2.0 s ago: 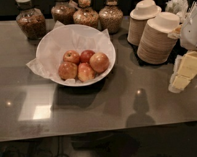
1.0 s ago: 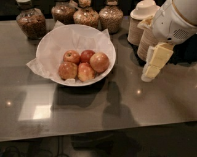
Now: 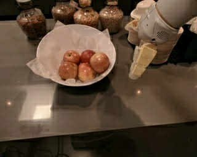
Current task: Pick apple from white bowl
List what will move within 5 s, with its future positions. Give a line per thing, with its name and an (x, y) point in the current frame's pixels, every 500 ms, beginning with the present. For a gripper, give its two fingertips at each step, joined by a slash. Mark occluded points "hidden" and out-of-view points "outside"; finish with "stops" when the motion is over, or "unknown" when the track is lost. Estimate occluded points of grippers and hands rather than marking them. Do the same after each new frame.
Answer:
robot gripper: (133, 77)/(126, 28) (119, 76)/(113, 35) (112, 75)/(108, 38) (109, 75)/(105, 38) (104, 70)/(99, 36) (102, 67)/(97, 37) (101, 68)/(97, 41) (101, 71)/(96, 46) (98, 75)/(94, 52) (96, 74)/(92, 53) (94, 71)/(91, 54)

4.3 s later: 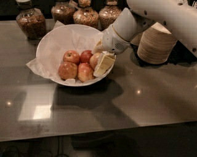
large red-yellow apple: (99, 62) (99, 62) (99, 63) (99, 62) (91, 59) (79, 54) (76, 54) stops
robot gripper: (96, 75)/(92, 52) (95, 72)/(92, 53) (94, 72)/(91, 54) (94, 71)/(90, 54) (89, 61)/(86, 48) (85, 45)/(82, 40) (84, 38)/(80, 36) (83, 39)/(80, 36) (84, 48)/(79, 36) (86, 57)/(77, 32) (90, 61)/(77, 22)

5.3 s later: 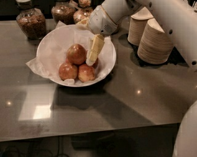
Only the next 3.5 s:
large red-yellow apple: (76, 54) (76, 54) (76, 54) (76, 54) (76, 54) (77, 51) (81, 44) (83, 38)
robot gripper: (89, 64)/(76, 27) (88, 67)/(76, 32) (88, 70)/(75, 36) (80, 67)/(73, 43) (76, 65)/(72, 46) (77, 62)/(73, 43) (81, 56)/(75, 35) (84, 51)/(78, 28)

